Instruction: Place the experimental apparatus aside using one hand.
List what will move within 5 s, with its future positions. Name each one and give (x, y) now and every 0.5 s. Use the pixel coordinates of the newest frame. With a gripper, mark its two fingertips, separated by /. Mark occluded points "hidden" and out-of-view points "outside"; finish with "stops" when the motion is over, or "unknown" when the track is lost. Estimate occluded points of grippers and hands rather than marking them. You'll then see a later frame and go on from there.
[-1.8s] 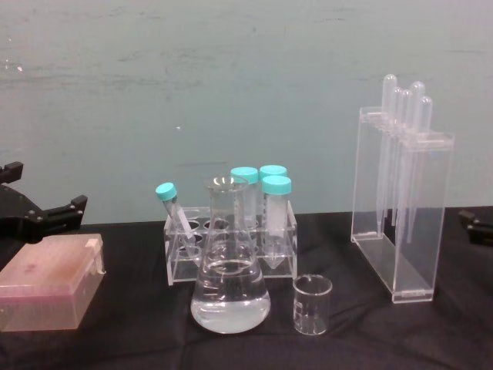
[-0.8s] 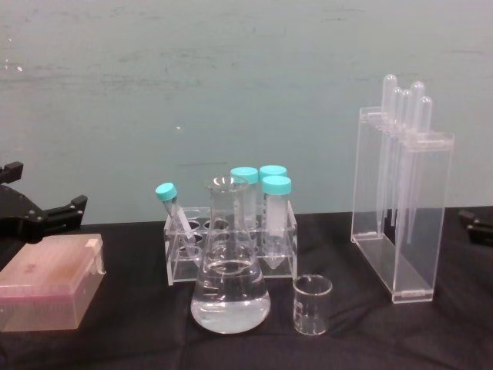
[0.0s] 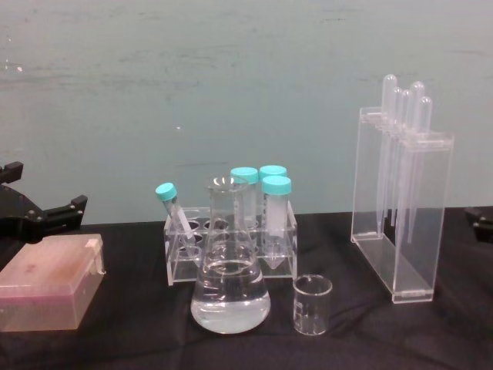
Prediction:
robot's right gripper: (473, 214)/outside (475, 216)/outside (452, 200)/outside (428, 176)/(491, 146) (411, 149)/(481, 129) (409, 133)/(482, 117) (395, 122)/(465, 107) (386, 120)/(456, 108) (383, 126)/(452, 115) (378, 128)/(447, 118) (380, 127)/(449, 118)

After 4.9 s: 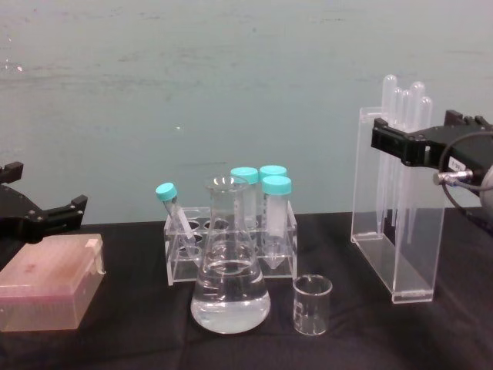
robot's right gripper: (379, 127)/(448, 118) (381, 125)/(450, 116) (381, 125)/(450, 116) (377, 130)/(444, 121) (373, 134)/(440, 125) (371, 133)/(438, 125) (371, 134)/(439, 126) (375, 133)/(442, 125) (373, 134)/(440, 126) (371, 135)/(438, 127) (369, 137)/(435, 128)

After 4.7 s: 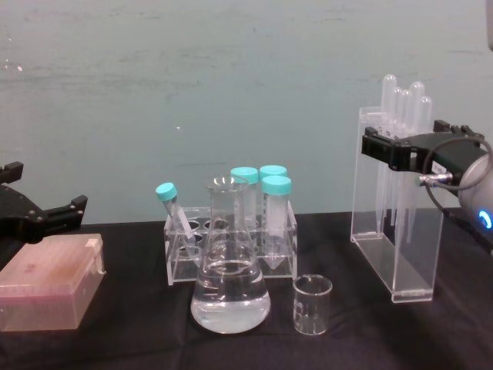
clear acrylic pipette rack with droppers: (400, 196) (399, 195) (399, 195) (399, 195) (397, 195) (394, 194) (394, 194) (395, 193) (400, 191) (404, 188) (408, 184)
robot's right gripper: (370, 136)/(437, 127) (369, 136)/(435, 127) (369, 135)/(434, 128) (369, 136)/(434, 128) (373, 135)/(430, 128) (381, 133)/(422, 129) (381, 133)/(422, 129) (382, 132)/(423, 127) (387, 127)/(428, 122) (390, 123)/(431, 119) (395, 118)/(436, 114)

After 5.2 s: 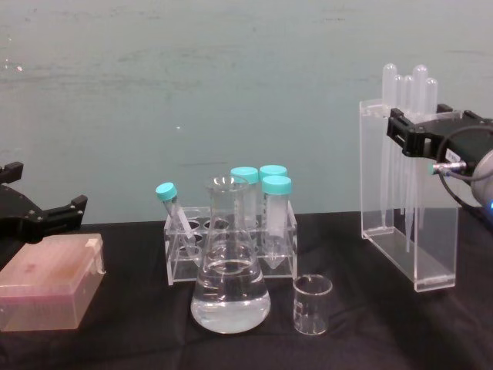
clear acrylic pipette rack with droppers: (410, 183) (424, 178) (438, 174) (451, 170) (468, 167) (484, 166) (491, 166) (491, 170) (491, 174) (491, 178) (491, 181)
robot's right gripper: (397, 116)/(438, 111) (412, 110)/(454, 104) (426, 104)/(468, 98) (439, 100)/(481, 95) (457, 98)/outside (475, 97)/outside (491, 97)/outside outside outside outside outside

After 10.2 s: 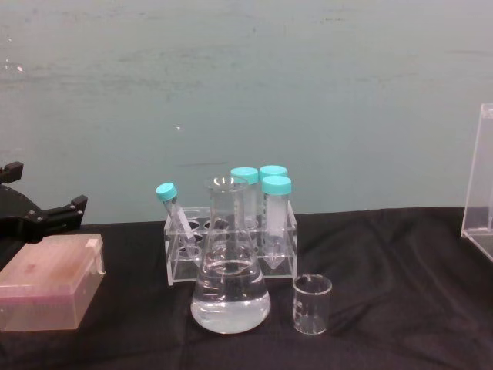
robot's right gripper: outside outside outside outside (488, 54)/outside (448, 68)/outside (417, 111)/(466, 86) (398, 162)/(437, 130) (380, 200)/(413, 163) (357, 226)/(386, 188) (335, 251)/(359, 209)

